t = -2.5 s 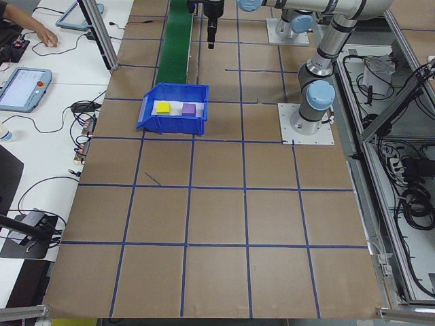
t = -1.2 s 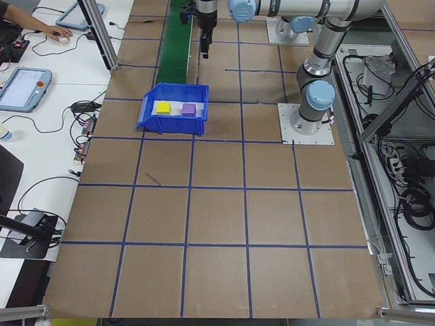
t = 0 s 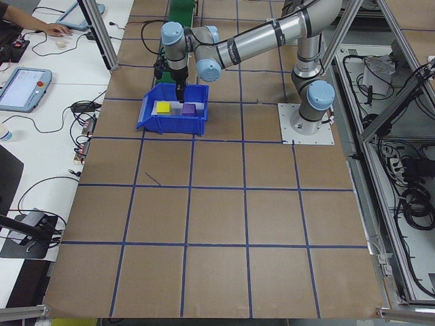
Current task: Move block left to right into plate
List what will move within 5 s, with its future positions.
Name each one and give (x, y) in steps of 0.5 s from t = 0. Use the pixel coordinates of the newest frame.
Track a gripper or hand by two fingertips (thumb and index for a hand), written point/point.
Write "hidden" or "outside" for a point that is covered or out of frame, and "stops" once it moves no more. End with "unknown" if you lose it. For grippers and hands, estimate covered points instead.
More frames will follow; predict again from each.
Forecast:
purple block: (189, 109) (189, 109) (189, 109) (188, 105) (183, 90) (178, 75) (174, 68) (173, 70) (171, 72) (171, 70) (172, 66)
right gripper: (181, 103)/(181, 96) (184, 109)/(184, 102) (187, 115)/(188, 108) (186, 109)/(187, 102) (182, 94)/(182, 88) (177, 79)/(177, 73) (173, 72)/(174, 66) (171, 74)/(172, 68) (169, 76)/(170, 70) stops
person's hand: (61, 37)/(71, 34) (56, 40)/(64, 38) (52, 43)/(59, 42) (58, 38)/(68, 36) (58, 39)/(68, 36) (58, 39)/(69, 35) (57, 40)/(68, 36) (54, 40)/(64, 38) (52, 41)/(62, 40) (52, 42)/(63, 40) (46, 44)/(54, 43)

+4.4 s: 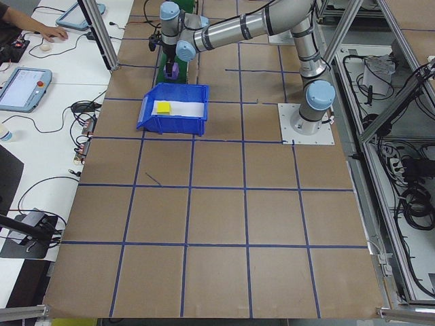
purple block: (171, 71) (172, 66) (173, 62) hidden hidden (175, 49) (175, 46) (175, 42) hidden hidden hidden
yellow block: (163, 109) (163, 109) (163, 109) (163, 109) (163, 109) (163, 109) (164, 106) (165, 102) (168, 91) (170, 79) (173, 67)
right gripper: (169, 77)/(170, 69) (168, 78)/(169, 70) (168, 79)/(168, 72) (165, 101)/(165, 93) (164, 110)/(164, 102) (164, 114)/(164, 106) (164, 111)/(164, 104) (165, 107)/(165, 100) (167, 96)/(168, 89) (170, 83)/(170, 77) (173, 71)/(173, 65)
person's hand: (53, 41)/(65, 39) (47, 44)/(55, 42) (42, 45)/(47, 45) (48, 44)/(54, 42) (52, 43)/(60, 39) (54, 42)/(65, 37) (48, 44)/(58, 40) (39, 46)/(48, 45) (41, 43)/(50, 42) (45, 38)/(55, 37) (49, 33)/(59, 33)

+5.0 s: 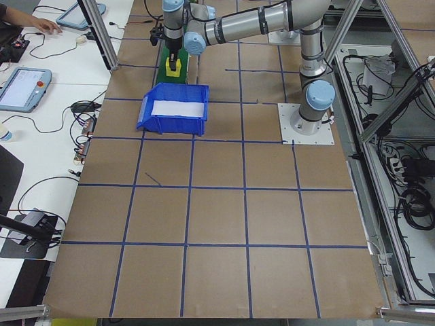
yellow block: (173, 67) (172, 68) (171, 68) (172, 67) (172, 66) (172, 62) (173, 58) (174, 54) (174, 50) (175, 46) (175, 42)
right gripper: (173, 71)/(173, 65) (171, 71)/(172, 65) (172, 70)/(172, 64) (175, 66)/(176, 60) (179, 61)/(180, 55) (198, 50)/(198, 44) (208, 47)/(209, 41) (215, 46)/(215, 40) (219, 45)/(219, 39) (216, 44)/(216, 38) (213, 43)/(214, 37)
person's hand: (49, 33)/(59, 33) (42, 33)/(53, 33) (38, 33)/(48, 33) stops

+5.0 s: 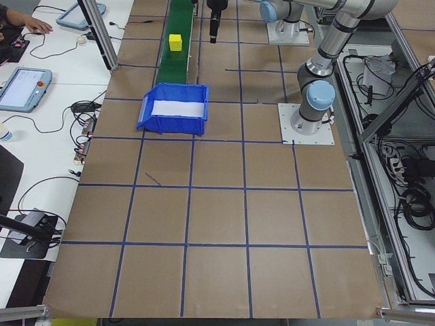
yellow block: (175, 42) (176, 38) (176, 34) (177, 31) (178, 28) (178, 24) (180, 15) (181, 6) hidden hidden hidden
right gripper: (213, 43)/(213, 37) (216, 43)/(216, 38) (219, 43)/(219, 38) (219, 46)/(219, 40) (217, 50)/(217, 43) stops
left gripper: outside outside outside outside (185, 13)/(185, 7) (183, 22)/(184, 17) (184, 16)/(185, 10) (185, 9)/(186, 3) outside outside outside

